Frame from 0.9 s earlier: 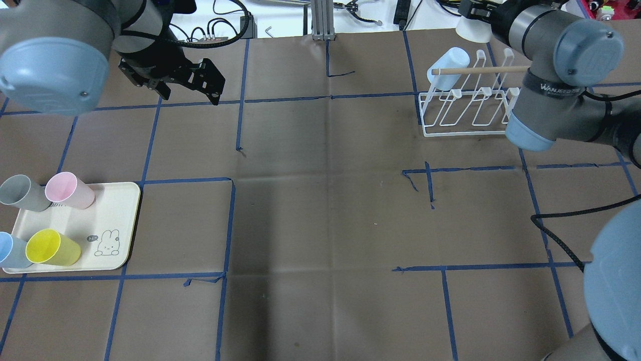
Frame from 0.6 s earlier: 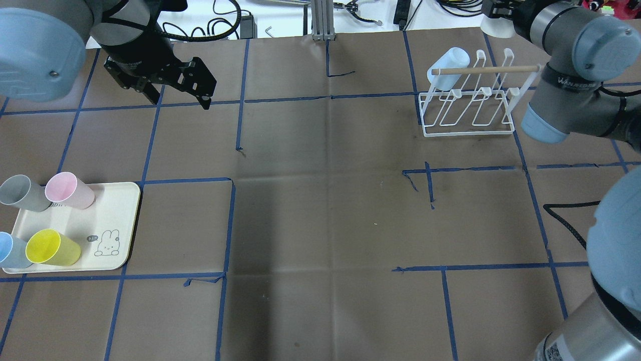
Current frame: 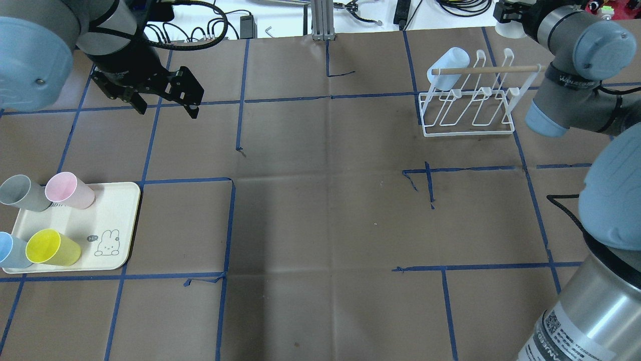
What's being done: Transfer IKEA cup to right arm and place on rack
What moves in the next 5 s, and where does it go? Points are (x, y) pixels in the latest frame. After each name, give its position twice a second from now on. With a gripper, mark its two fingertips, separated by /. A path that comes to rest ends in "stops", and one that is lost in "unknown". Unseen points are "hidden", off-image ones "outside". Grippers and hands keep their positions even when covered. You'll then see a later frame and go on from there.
white cup: (512, 21) (512, 32) (508, 42) (504, 65) (504, 65) (504, 65) (504, 65) hidden hidden hidden hidden
robot's left gripper: (147, 111)/(194, 115) (139, 118)/(188, 121) (141, 118)/(190, 120) (143, 121)/(192, 121) stops
robot's right gripper: (502, 3)/(530, 2) (501, 17)/(528, 17) (497, 31)/(523, 31) (492, 34)/(528, 34) (499, 17)/(538, 17) (494, 3)/(535, 4) (461, 30)/(502, 31) (436, 79)/(480, 79) (442, 99)/(494, 103) (432, 125)/(489, 129) (432, 139)/(488, 143)

